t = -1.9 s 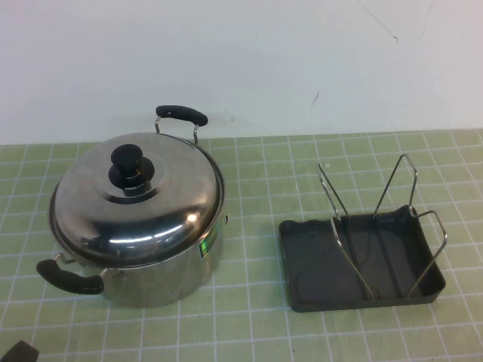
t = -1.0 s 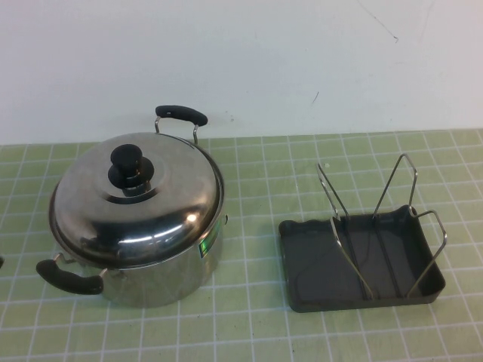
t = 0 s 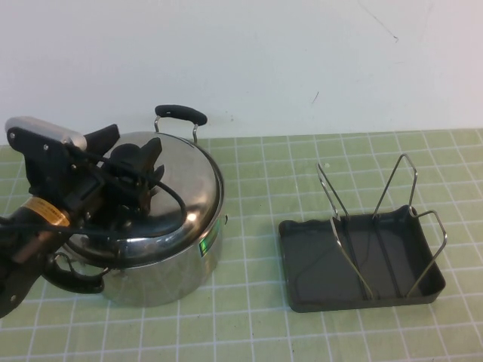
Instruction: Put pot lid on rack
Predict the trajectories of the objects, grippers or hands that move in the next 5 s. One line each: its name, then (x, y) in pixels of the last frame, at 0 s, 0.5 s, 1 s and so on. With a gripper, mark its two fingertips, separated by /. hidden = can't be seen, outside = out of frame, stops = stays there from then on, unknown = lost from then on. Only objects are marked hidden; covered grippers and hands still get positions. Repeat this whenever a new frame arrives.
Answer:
steel pot lid with black knob: (137, 199) (154, 201) (166, 208) (173, 210) (172, 204) (171, 197) (188, 182) (231, 141) (335, 87) (366, 174) (367, 198)
robot's left gripper: (124, 130)/(157, 139) (153, 128)/(171, 134) (154, 89)/(169, 97) (169, 112)/(183, 123) (158, 97)/(170, 101) (159, 99)/(171, 102) (161, 102)/(175, 108) (177, 126)/(197, 143) (124, 130)/(128, 133) (121, 161)/(121, 162) (108, 177)/(108, 177)
robot's right gripper: outside outside outside outside (435, 219)/(441, 223) (307, 171)/(313, 187) (220, 123)/(235, 133) (219, 117)/(221, 117) (311, 79)/(315, 77) (333, 170)/(337, 167) (338, 159)/(360, 145)

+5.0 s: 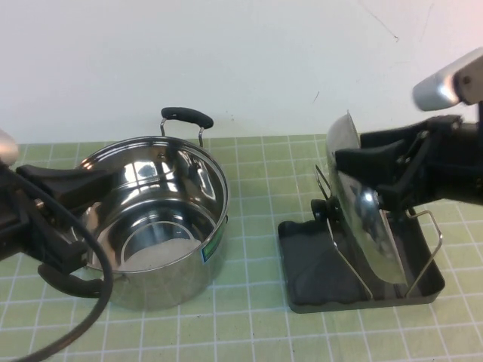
steel pot lid with black knob: (367, 198) (378, 205) stops
robot's left gripper: (108, 177)/(108, 177) outside outside outside outside outside outside outside outside (67, 340)/(67, 340) outside
robot's right gripper: (338, 159)/(360, 145) outside outside outside outside outside outside outside stops

